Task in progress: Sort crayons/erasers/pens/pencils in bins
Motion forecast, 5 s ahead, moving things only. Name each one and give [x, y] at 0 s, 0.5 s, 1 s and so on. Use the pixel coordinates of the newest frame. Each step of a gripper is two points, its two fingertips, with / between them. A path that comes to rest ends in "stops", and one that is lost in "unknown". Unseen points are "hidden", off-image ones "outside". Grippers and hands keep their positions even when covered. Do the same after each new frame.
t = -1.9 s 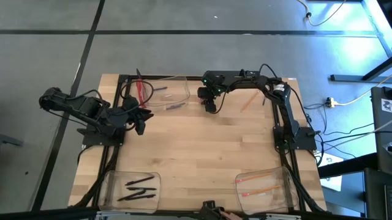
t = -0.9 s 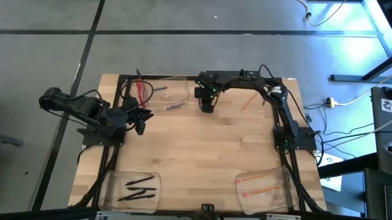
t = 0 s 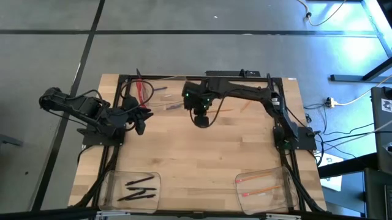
orange pencil with pink eraser: [217, 111] [228, 125] [242, 145] [258, 170] hidden hidden hidden [257, 186] stops
robot's left gripper: [152, 111]/[153, 114] [153, 118]/[154, 123] [158, 136]/[156, 141] [169, 141]/[166, 146] [180, 149]/[178, 154] [180, 158]/[177, 162] [180, 158]/[177, 162] [182, 152]/[180, 157] [175, 133]/[174, 138] [172, 108]/[172, 113] [171, 91]/[172, 95]
robot's right gripper: [196, 114]/[196, 113] [204, 127]/[204, 126] [217, 141]/[217, 140] [235, 164]/[235, 163] [245, 184]/[245, 183] [248, 187]/[248, 186] [246, 191]/[246, 188] [244, 189]/[244, 183] [223, 158]/[225, 153] [221, 100]/[226, 98] [248, 86]/[253, 87]

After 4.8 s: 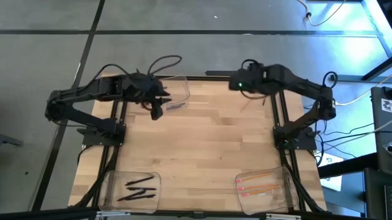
orange pencil with pink eraser: [251, 100] [251, 100] [251, 100] [251, 100] [251, 100] [251, 100] [251, 100] [251, 100] [249, 100] [246, 100] [242, 105]
robot's left gripper: [170, 96]/[171, 101] [183, 87]/[184, 91] [188, 85]/[189, 89] [191, 87]/[191, 91] stops
robot's right gripper: [241, 84]/[246, 85] [248, 94]/[253, 95] [240, 99]/[245, 101] [244, 104]/[248, 107] [243, 104]/[246, 107] [245, 106]/[248, 109] [247, 103]/[250, 106] [246, 106]/[248, 108] [246, 107]/[247, 108] [241, 105]/[242, 105] [238, 109]/[238, 108]

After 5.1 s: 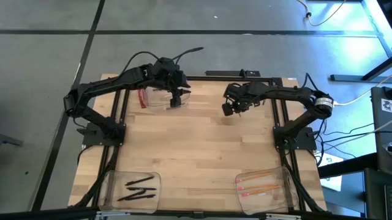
orange pencil with pink eraser: [241, 106] hidden hidden hidden hidden hidden hidden hidden [243, 141] stops
robot's left gripper: [190, 88]/[191, 92] [183, 91]/[183, 95] [178, 93]/[178, 97] [178, 104]/[178, 108] [179, 106]/[179, 110] [180, 110]/[179, 114] [181, 109]/[181, 113] stops
robot's right gripper: [237, 110]/[238, 110] [238, 118]/[238, 117] [240, 134]/[240, 133] [246, 139]/[246, 139] [246, 138]/[246, 138] [250, 142]/[253, 136] [254, 148]/[257, 143] [258, 152]/[261, 147] [258, 152]/[260, 149] [257, 150]/[258, 149] [254, 152]/[255, 150]

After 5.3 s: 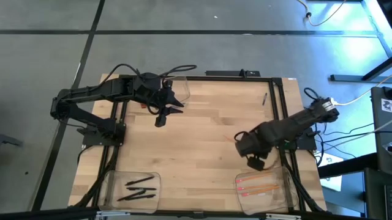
orange pencil with pink eraser: [240, 144] [254, 174] [258, 182] [257, 186] [255, 177] [255, 173] stops
robot's left gripper: [183, 107]/[183, 112] [183, 112]/[182, 116] [183, 113]/[182, 117] [183, 113]/[182, 118] [183, 114]/[181, 118] [183, 114]/[181, 118] [183, 114]/[181, 118] [183, 108]/[182, 112] [183, 106]/[183, 111] [183, 107]/[182, 111] [185, 99]/[185, 103]
robot's right gripper: [261, 154]/[262, 152] [277, 175]/[277, 174] [294, 184]/[293, 182] [279, 183]/[278, 181] [275, 180]/[274, 177] [273, 178]/[272, 174] [277, 186]/[277, 182] [240, 146]/[242, 143] [237, 106]/[240, 105] [250, 95]/[254, 95] [253, 93]/[257, 93]

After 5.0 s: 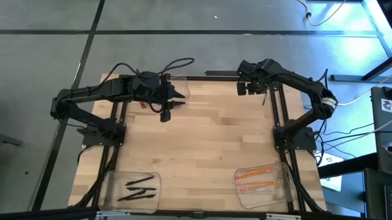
dark crayon: [265, 99] [265, 99] [265, 99] hidden hidden hidden hidden hidden [223, 86] [188, 85] [172, 91]
robot's left gripper: [185, 99]/[185, 103] [184, 92]/[185, 96] [184, 91]/[185, 95] [183, 88]/[184, 92] [183, 88]/[184, 92] [183, 88]/[184, 92] [183, 88]/[184, 92] [183, 88]/[184, 92] [179, 88]/[180, 93] [163, 87]/[164, 91] [156, 87]/[158, 90]
robot's right gripper: [253, 93]/[257, 93] [257, 100]/[260, 100] [259, 101]/[265, 102] [262, 100]/[267, 101] [260, 101]/[265, 103] [261, 101]/[261, 102] [260, 101]/[260, 101] [250, 98]/[251, 98] [224, 87]/[225, 86] [191, 84]/[191, 83] [174, 91]/[175, 91]

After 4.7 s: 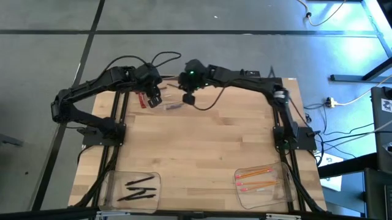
dark crayon: [173, 86] [171, 95] [171, 98] [171, 101] stops
robot's left gripper: [156, 87]/[158, 90] [156, 87]/[158, 90] [156, 87]/[158, 90] [156, 87]/[158, 91] [151, 93]/[152, 96] [137, 91]/[137, 91] [104, 88]/[104, 88] [93, 93]/[93, 93] [107, 96]/[107, 96] [127, 97]/[127, 97] [146, 101]/[146, 101]
robot's right gripper: [180, 87]/[180, 87] [174, 94]/[174, 93] [173, 94]/[173, 92] [175, 91]/[175, 87] [190, 83]/[190, 83] [217, 80]/[217, 79] [240, 86]/[240, 86] [243, 98]/[243, 98] [253, 105]/[253, 105] [263, 107]/[263, 107] [252, 112]/[252, 112]

